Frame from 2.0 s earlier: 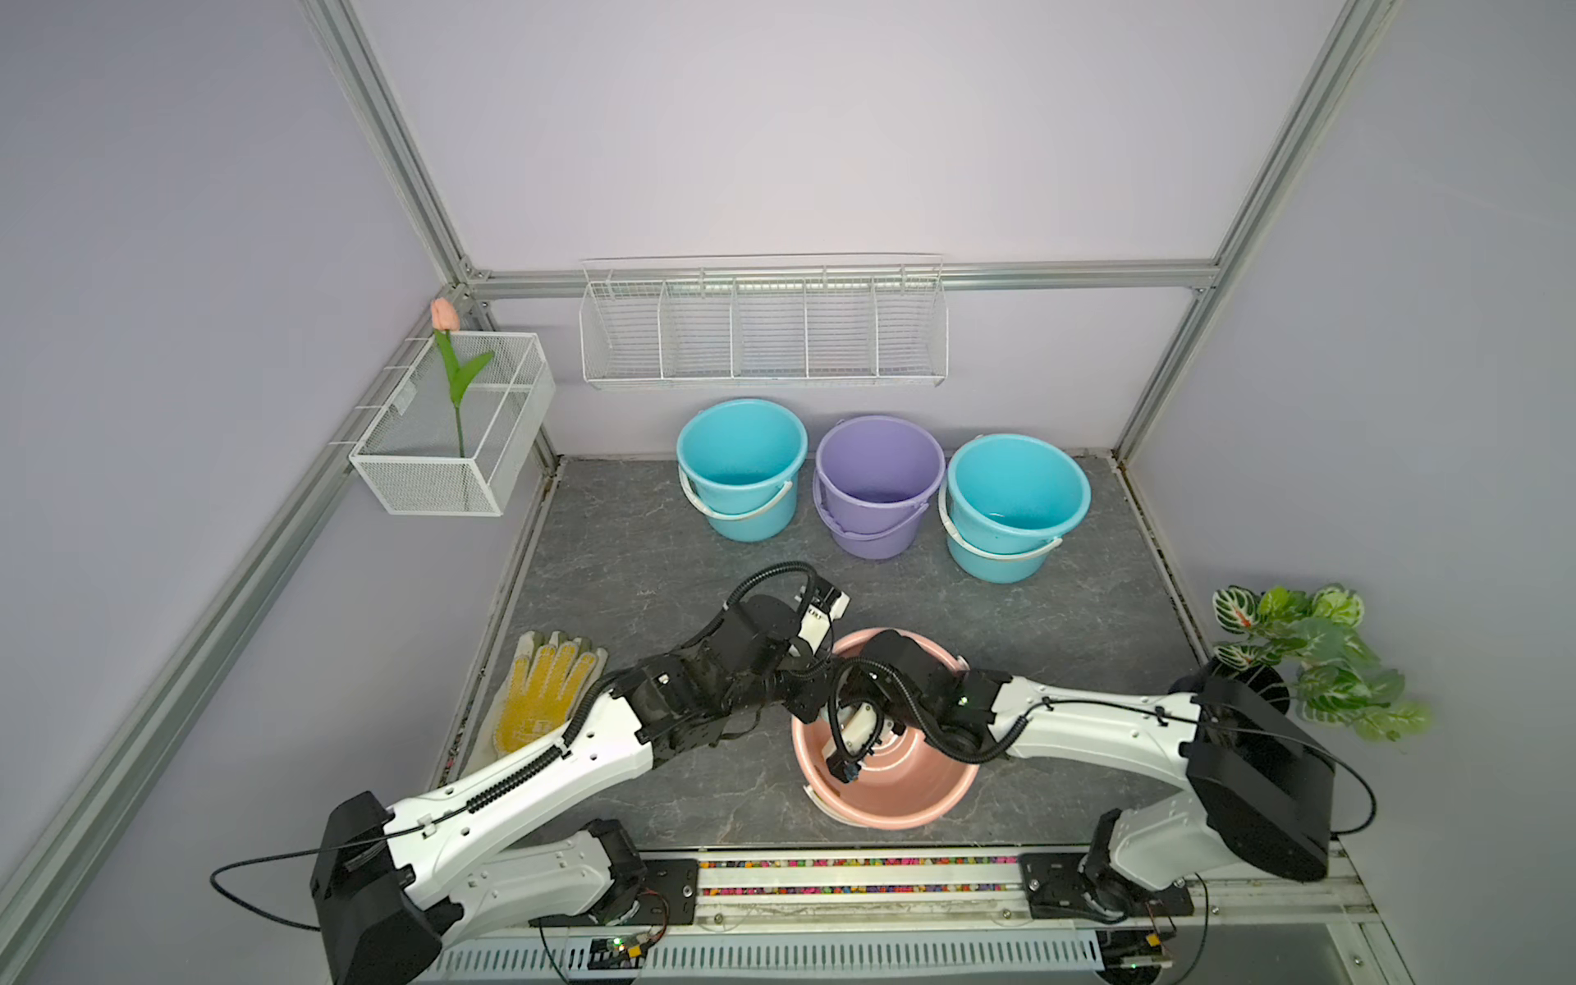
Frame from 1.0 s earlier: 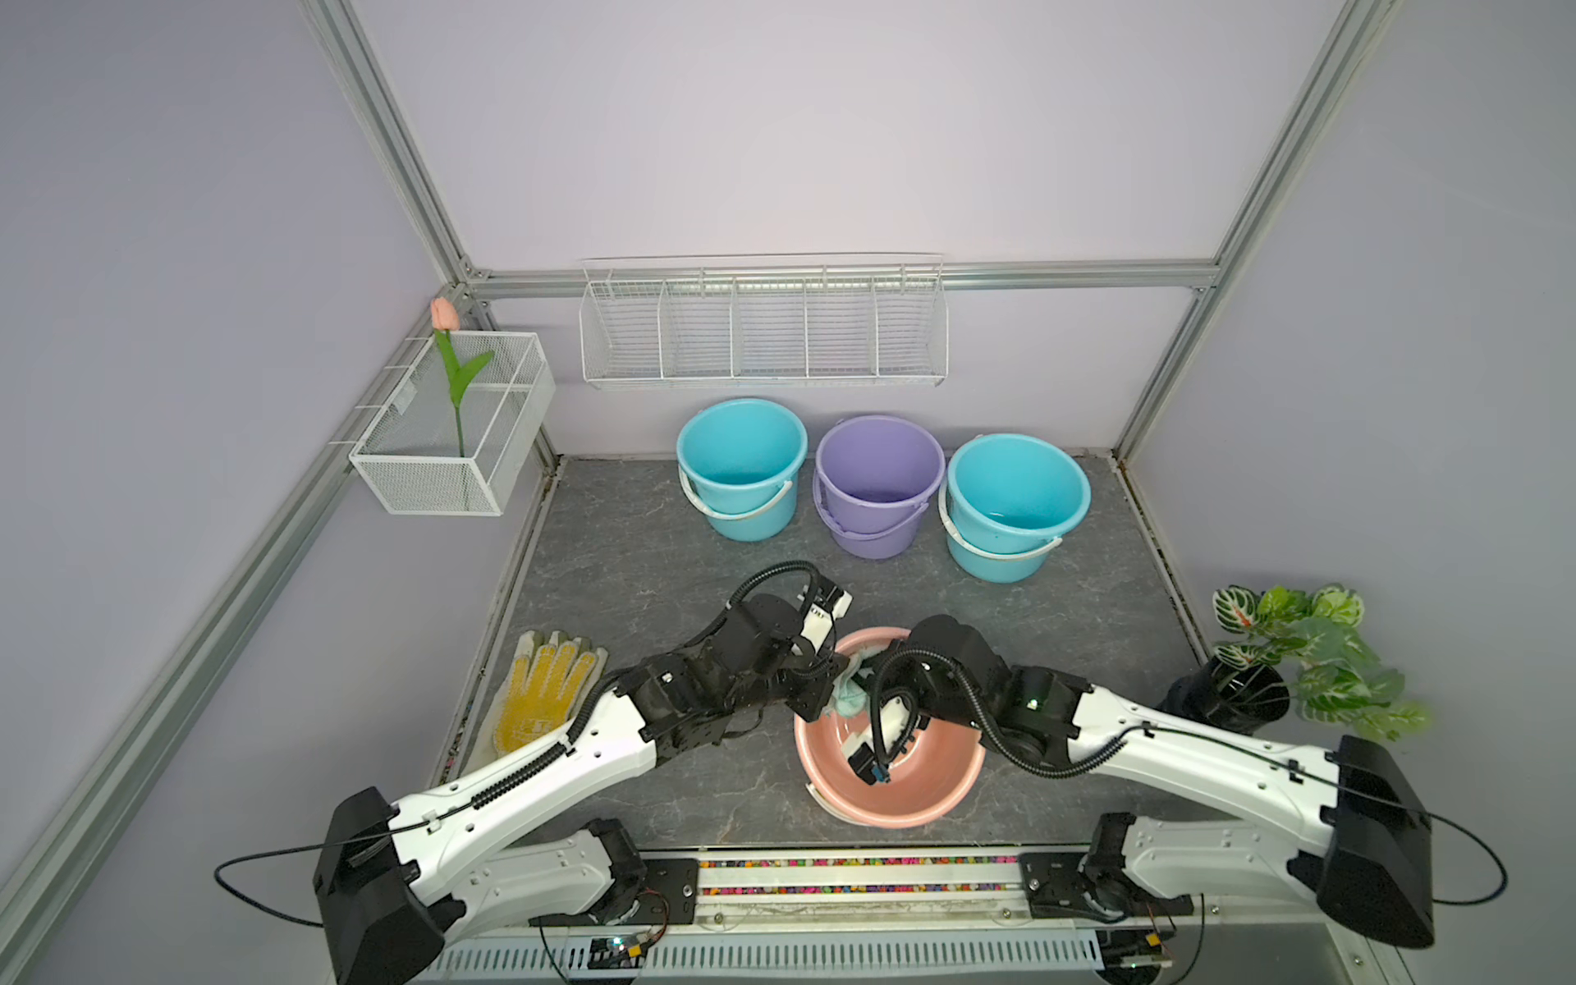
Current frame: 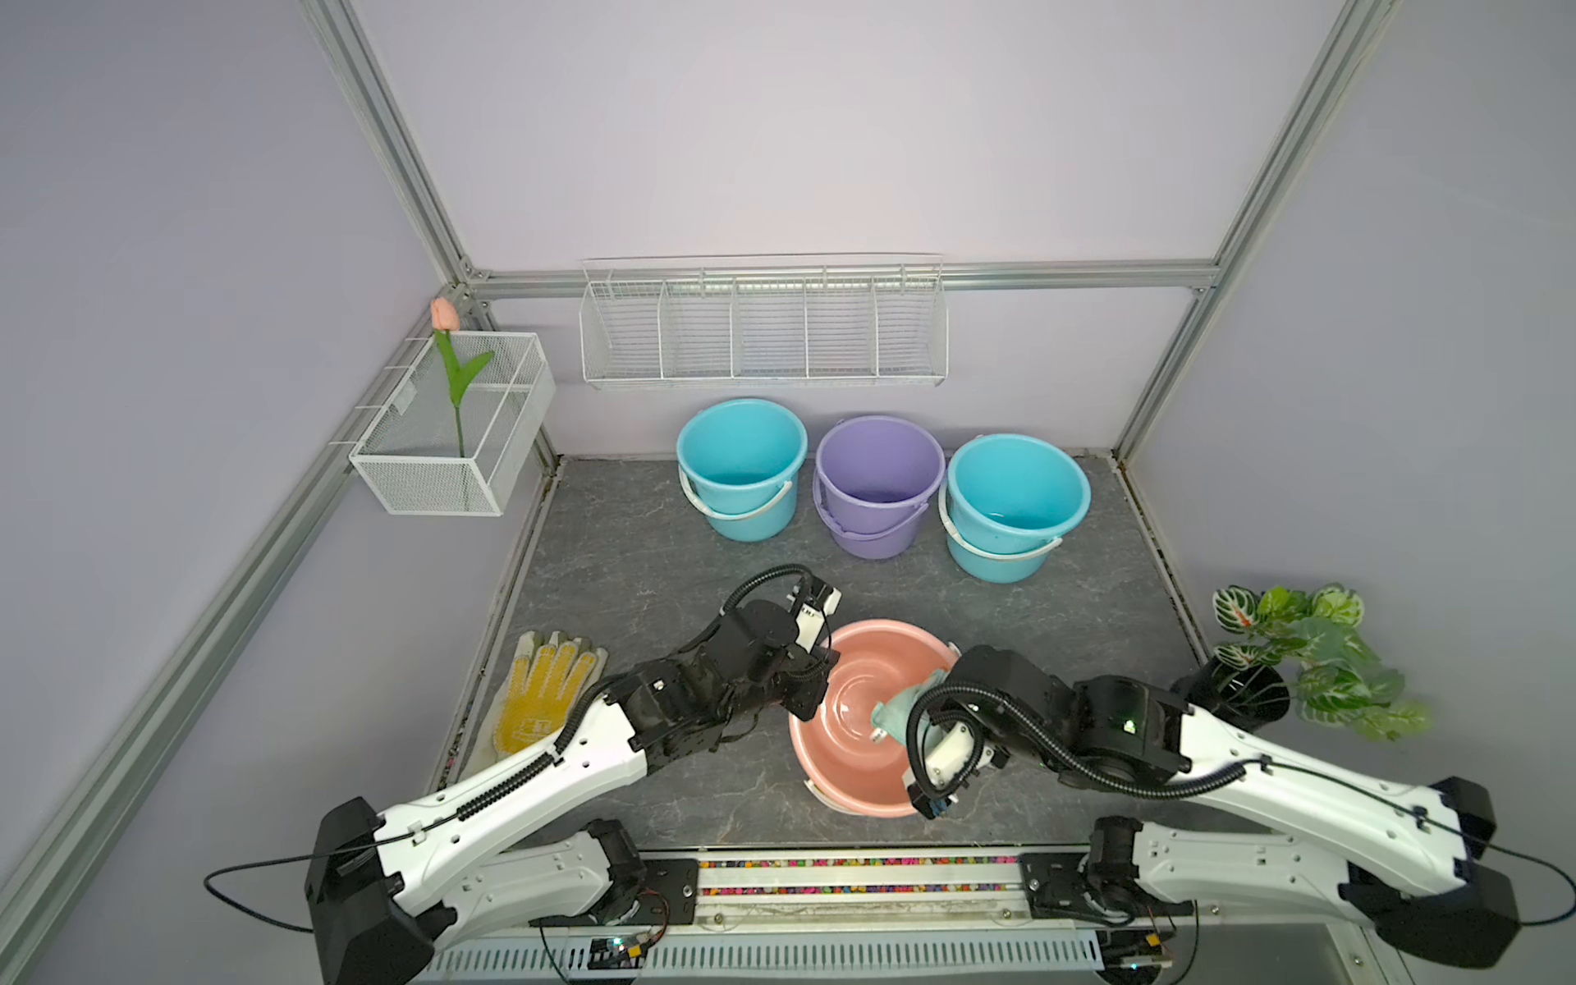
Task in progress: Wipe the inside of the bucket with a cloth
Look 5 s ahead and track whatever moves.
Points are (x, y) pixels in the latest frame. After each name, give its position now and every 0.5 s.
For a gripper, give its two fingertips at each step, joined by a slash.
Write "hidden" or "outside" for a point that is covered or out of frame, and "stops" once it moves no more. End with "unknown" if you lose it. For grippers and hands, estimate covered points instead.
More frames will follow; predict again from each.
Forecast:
mint green cloth: (918, 714) (874, 778) (858, 745) (842, 709) (880, 681) (926, 707) (926, 751) (902, 767) (872, 763) (855, 751) (827, 736)
robot's right gripper: (934, 699)/(931, 696) (888, 770)/(885, 766) (822, 744)/(819, 740) (830, 679)/(827, 675) (879, 652)/(876, 649) (935, 686)/(932, 682) (933, 749)/(930, 745) (889, 748)/(887, 744) (859, 739)/(857, 734) (839, 728)/(837, 723) (820, 707)/(818, 703)

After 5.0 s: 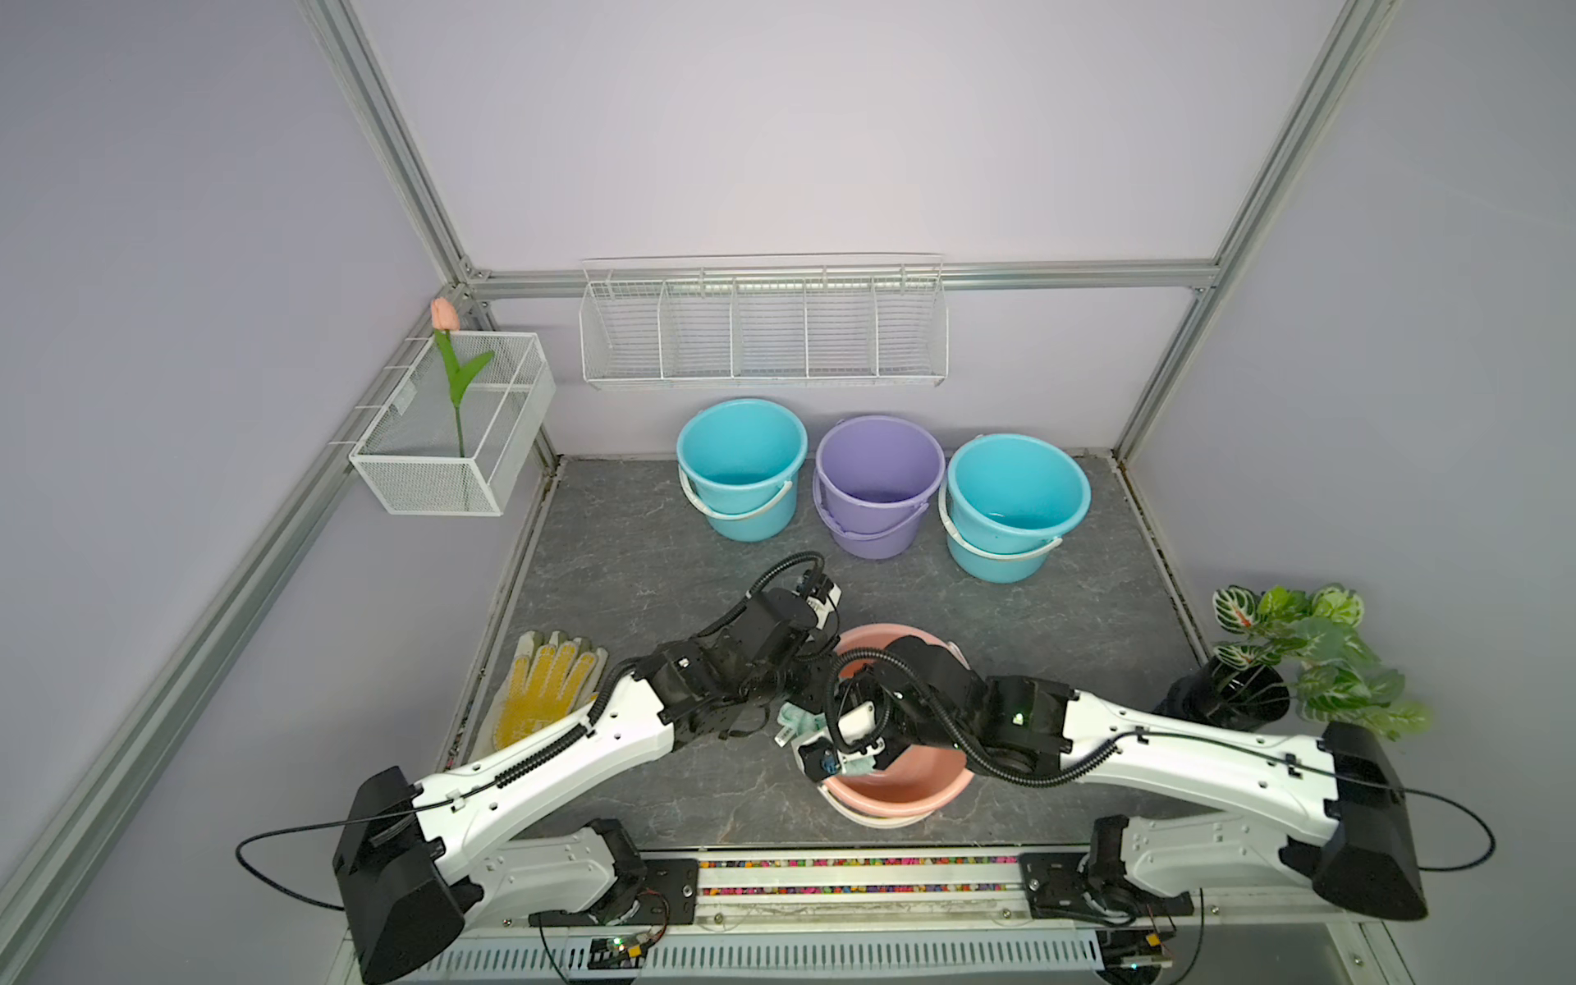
pink bucket: (889, 724) (889, 719) (864, 729) (826, 700) (772, 669) (717, 648) (675, 620) (620, 578) (589, 557) (578, 542) (581, 536)
mint green cloth: (827, 736) (855, 677) (906, 720) (930, 693) (920, 647) (925, 617) stops
robot's left gripper: (833, 663)/(840, 666) (832, 658)/(839, 661) (809, 669)/(816, 672) (761, 659)/(769, 659) (696, 644)/(703, 642) (643, 646)/(651, 642) (607, 622)/(614, 617) (546, 603)/(551, 595) (519, 604)/(523, 596) (524, 585)/(527, 577) (530, 582)/(532, 575)
robot's right gripper: (820, 707)/(818, 703) (859, 654)/(858, 650) (911, 678)/(910, 674) (934, 684)/(936, 679) (929, 614)/(932, 610) (946, 590)/(950, 587) stops

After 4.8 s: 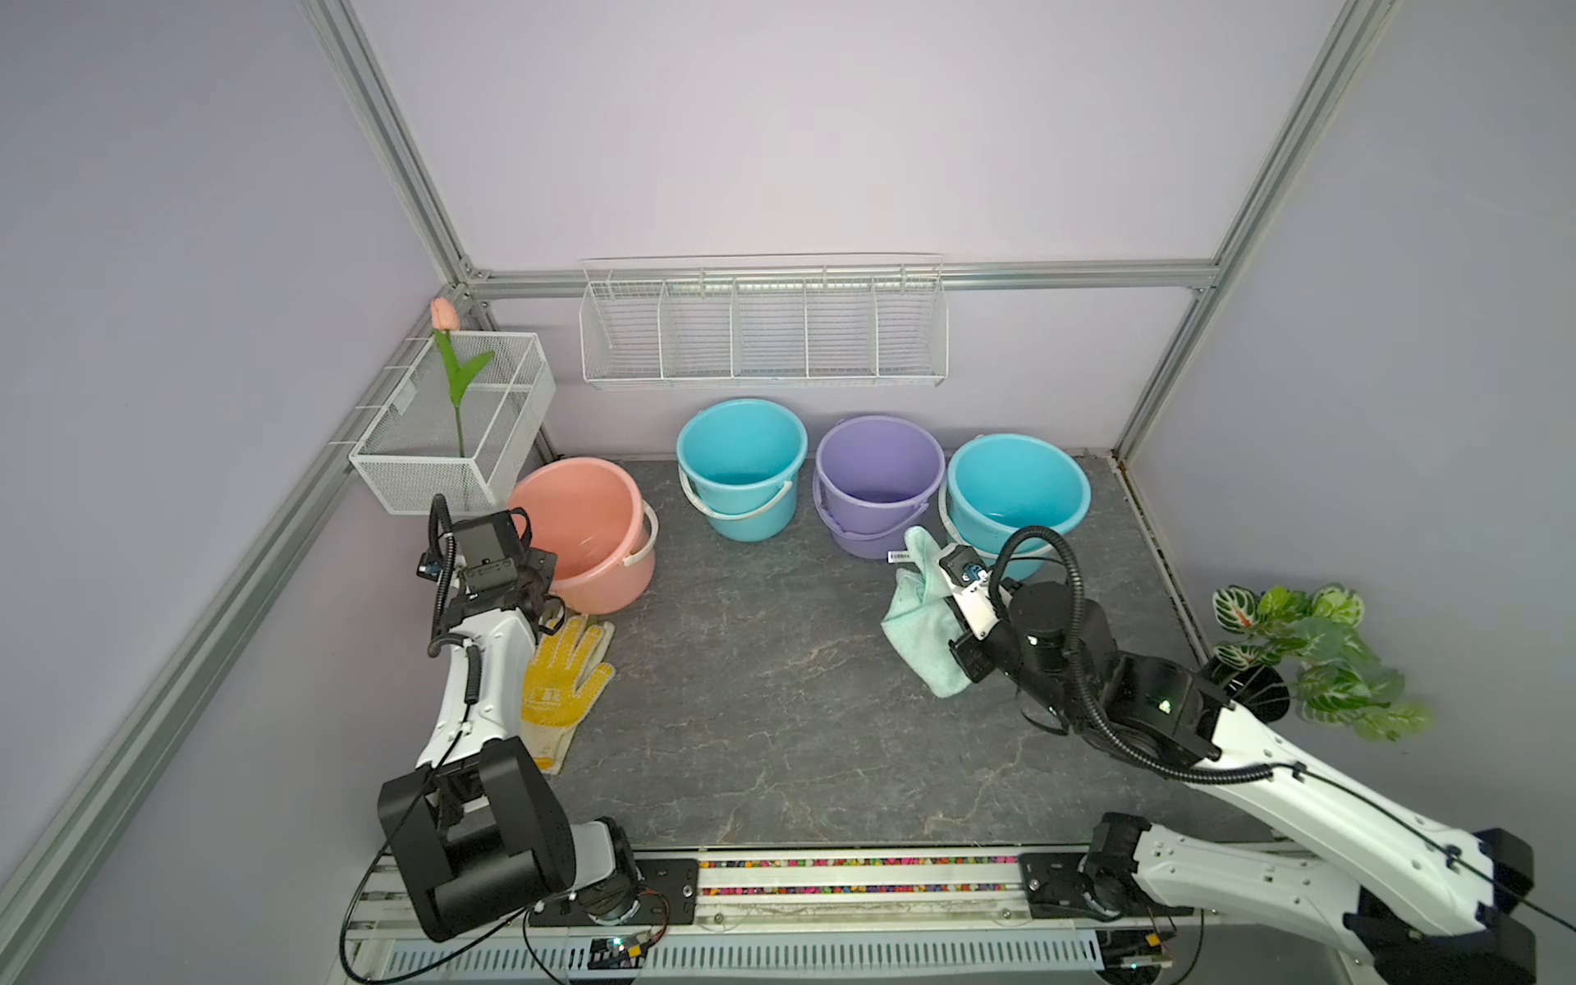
turquoise bucket: (741, 468) (741, 468) (741, 468) (741, 468) (741, 468) (743, 468) (744, 471) (745, 485) (755, 536) (812, 619) (863, 686)
mint green cloth: (923, 618) (923, 618) (923, 618) (926, 618) (928, 613) (932, 610) (935, 607) (940, 606) (948, 608) (932, 619) (906, 649)
robot's left gripper: (528, 580)/(531, 572) (532, 587)/(538, 566) (528, 594)/(539, 559) (614, 591)/(627, 557) (692, 510)/(709, 471) (715, 495)/(730, 459) (721, 508)/(729, 489) (713, 530)/(716, 524) (705, 582)/(709, 576) (746, 653)/(753, 651) (793, 678)/(801, 678)
robot's right gripper: (943, 591)/(947, 588) (942, 592)/(945, 589) (942, 592)/(946, 589) (946, 592)/(950, 589) (950, 588)/(954, 585) (952, 585)/(956, 581) (958, 584)/(962, 580) (964, 583)/(968, 580) (970, 587)/(974, 584) (961, 578)/(965, 574) (908, 619)/(911, 615)

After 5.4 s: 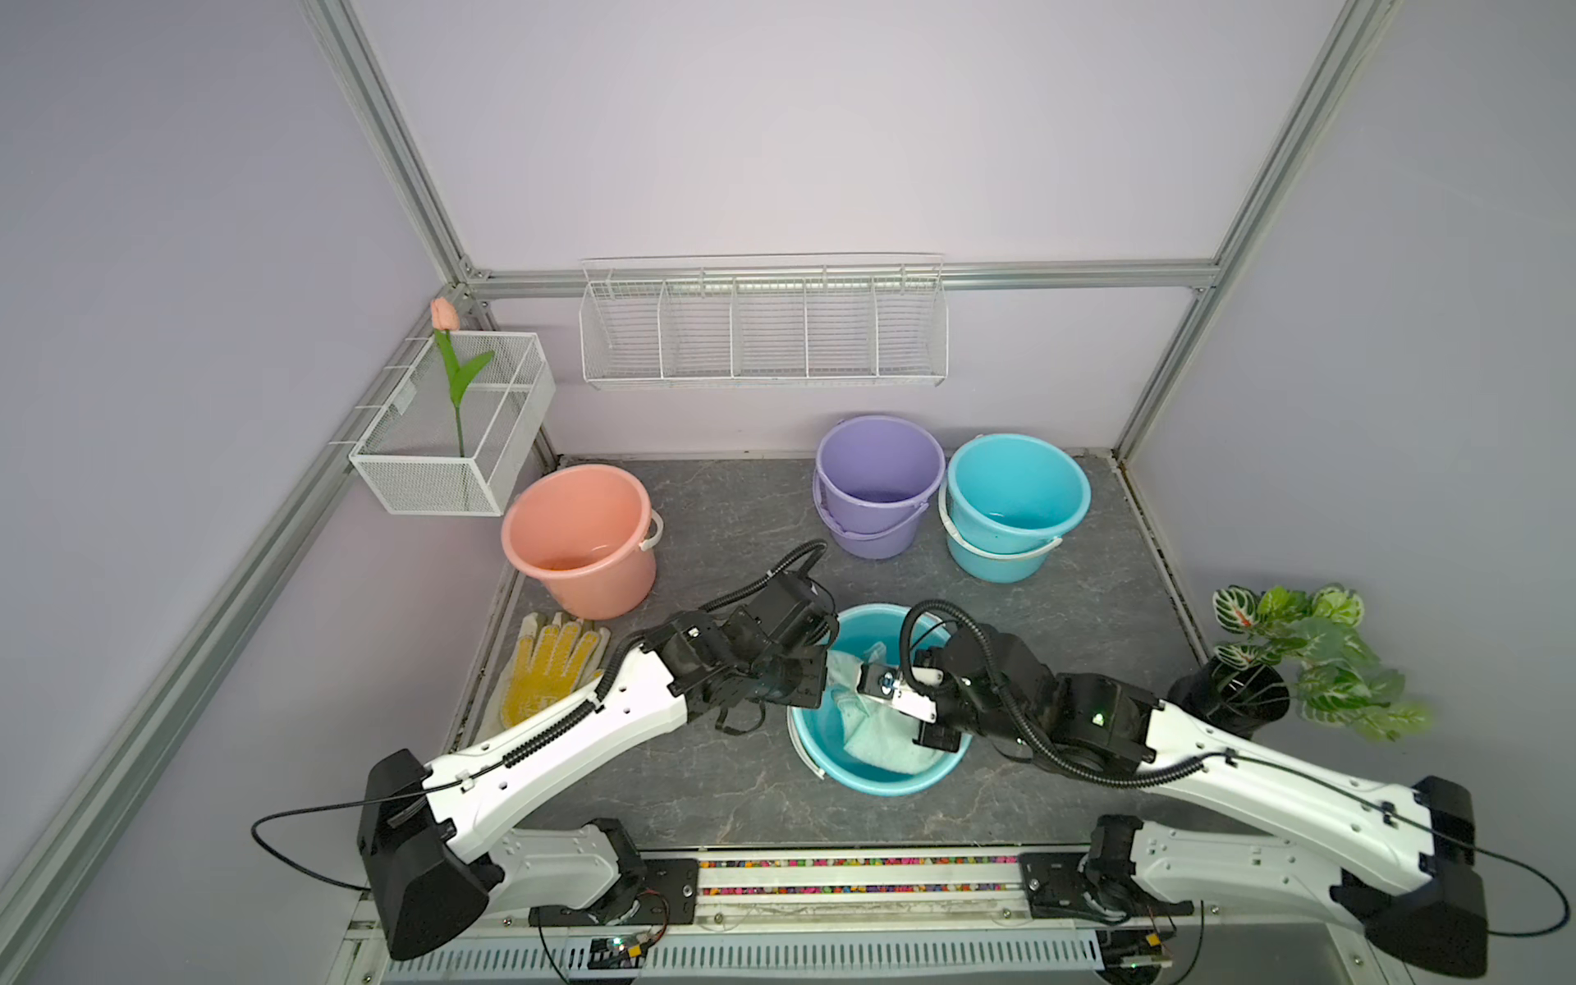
turquoise bucket: (879, 699) (891, 729) (896, 746) (886, 742) (877, 739) (869, 752) (859, 751) (853, 748) (863, 748) (879, 757) (881, 758)
mint green cloth: (884, 712) (864, 712) (864, 739) (877, 750) (889, 761) (866, 790) (840, 767) (824, 743) (855, 767) (903, 796) (883, 806)
robot's right gripper: (879, 688)/(880, 683) (874, 705)/(873, 701) (853, 709)/(850, 706) (861, 684)/(858, 681) (887, 727)/(884, 724) (860, 789)/(857, 785) (799, 748)/(798, 743) (808, 712)/(807, 708) (875, 732)/(872, 729) (902, 783)/(898, 779) (867, 821)/(864, 817)

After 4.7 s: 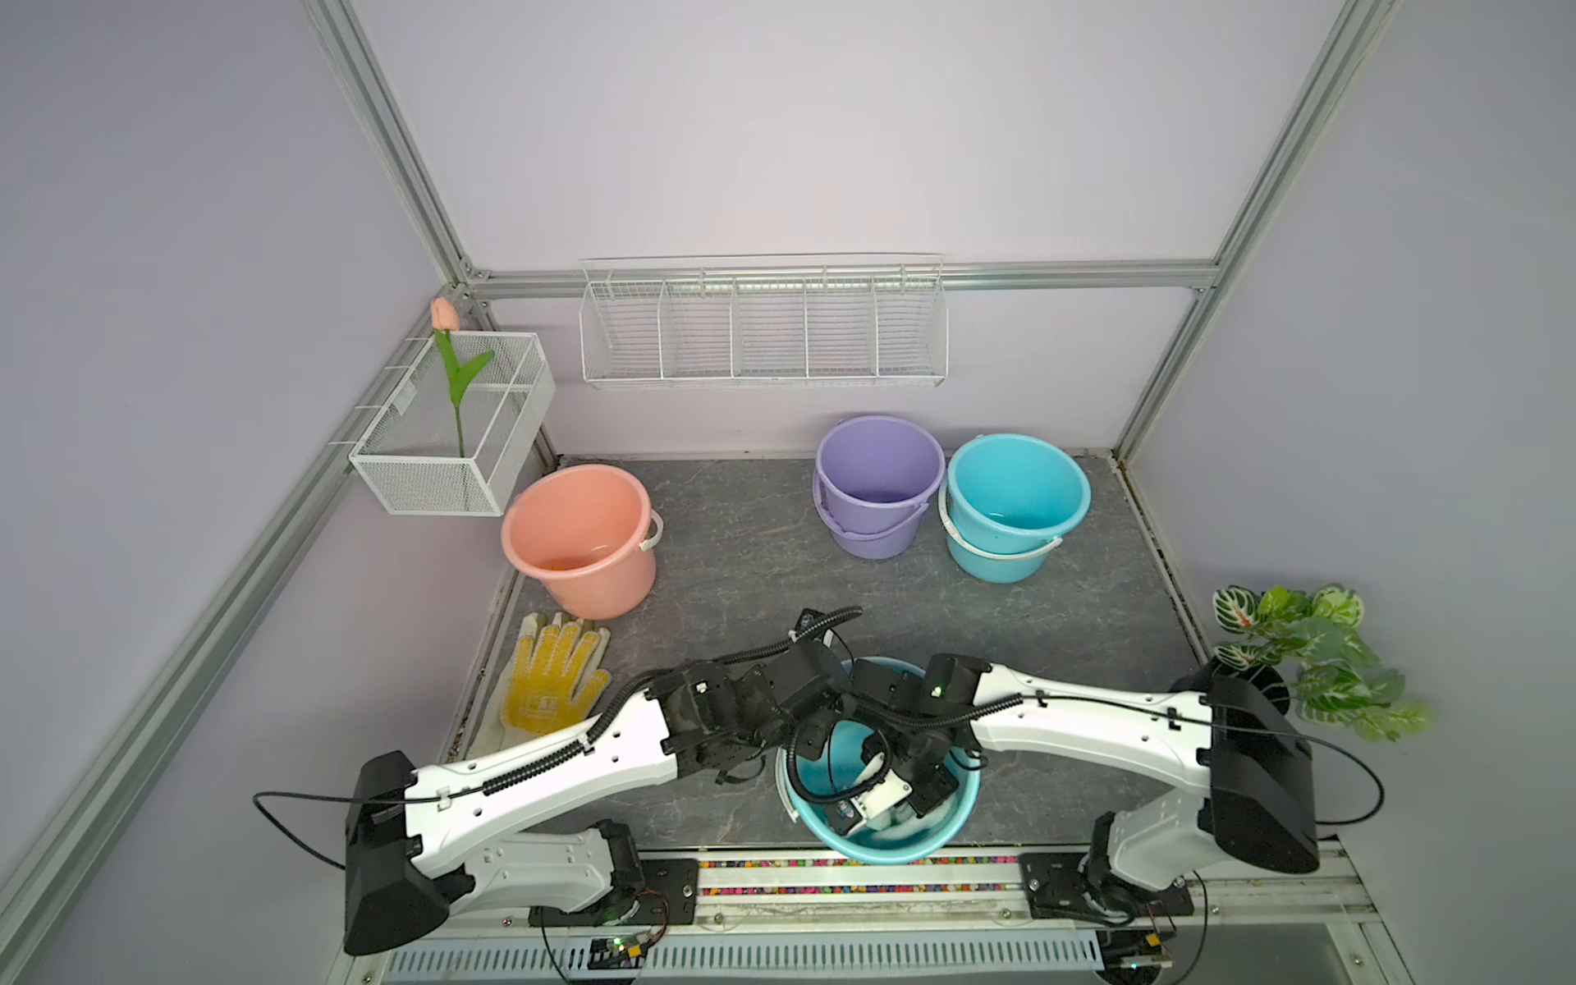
mint green cloth: (896, 803) (874, 808) (845, 768) (854, 767) (879, 777) (894, 804) (869, 798) (847, 752) (864, 755) (887, 771) (878, 746)
robot's right gripper: (892, 801)/(888, 797) (846, 808)/(843, 804) (827, 734)/(826, 730) (853, 716)/(851, 712) (901, 746)/(898, 742) (891, 792)/(888, 788) (842, 793)/(840, 788) (826, 730)/(825, 726) (860, 716)/(858, 713) (898, 758)/(895, 754) (884, 726)/(882, 722)

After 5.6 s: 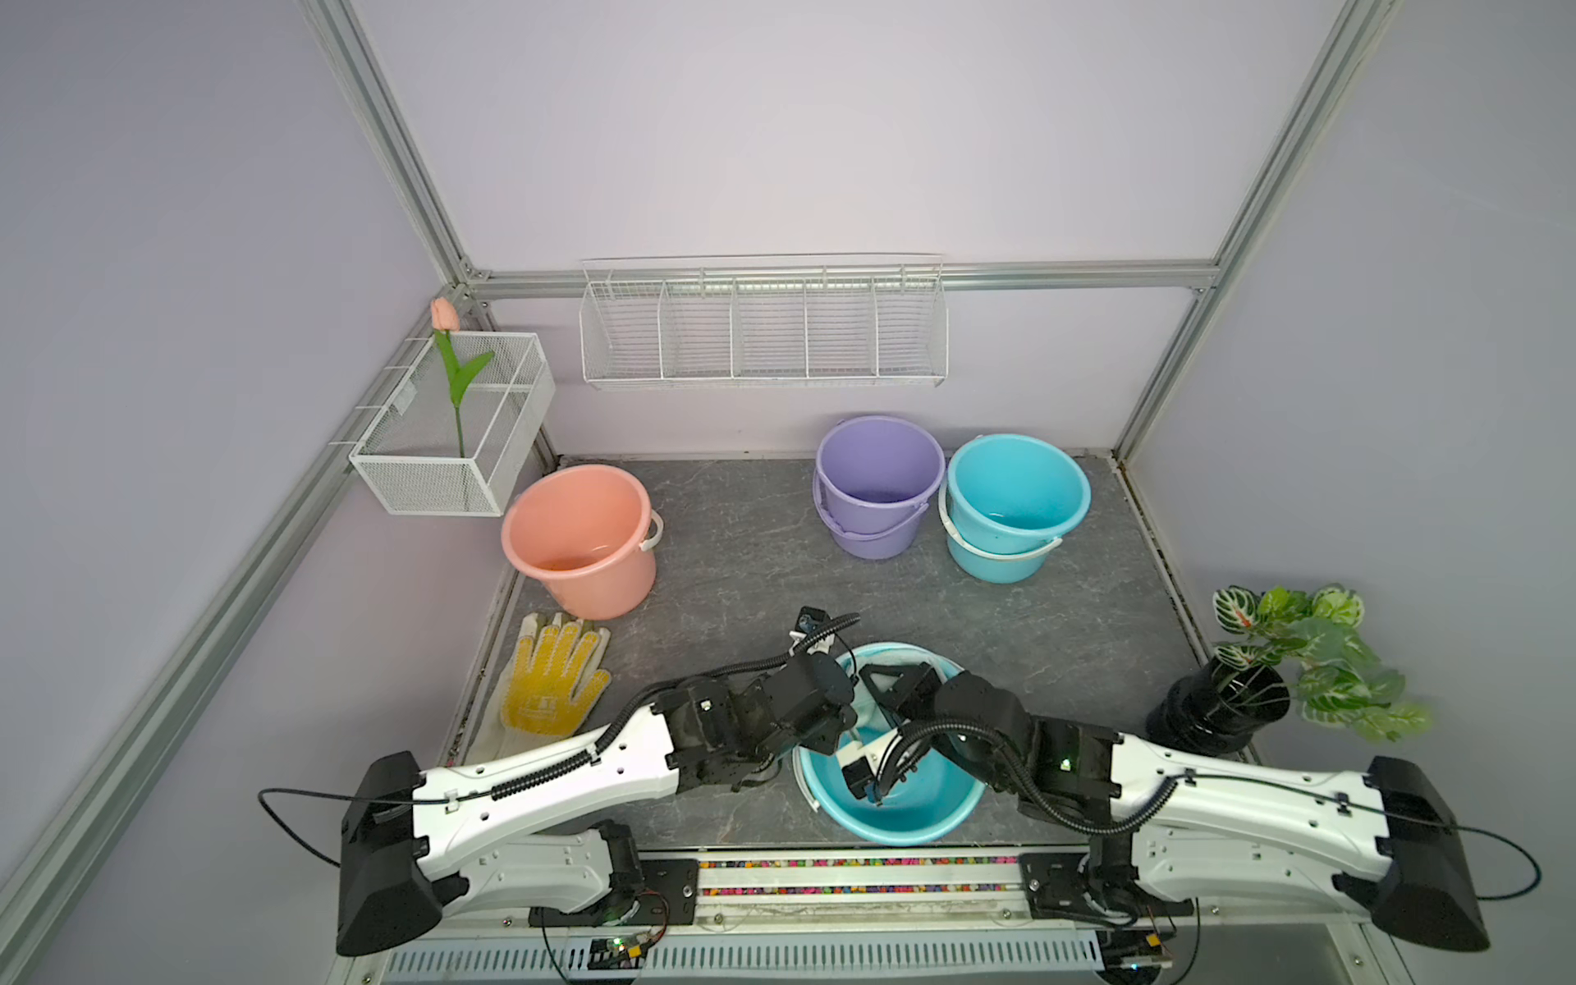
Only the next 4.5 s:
mint green cloth: (867, 714) (862, 727) (863, 746) (882, 711) (885, 710) (870, 759) (886, 748) (914, 731) (925, 746) (921, 759)
robot's right gripper: (865, 671)/(864, 668) (861, 697)/(859, 695) (863, 721)/(861, 718) (893, 690)/(890, 687) (903, 678)/(900, 675) (888, 717)/(885, 714) (877, 723)/(875, 719) (907, 696)/(907, 692) (940, 711)/(940, 705) (926, 716)/(927, 712)

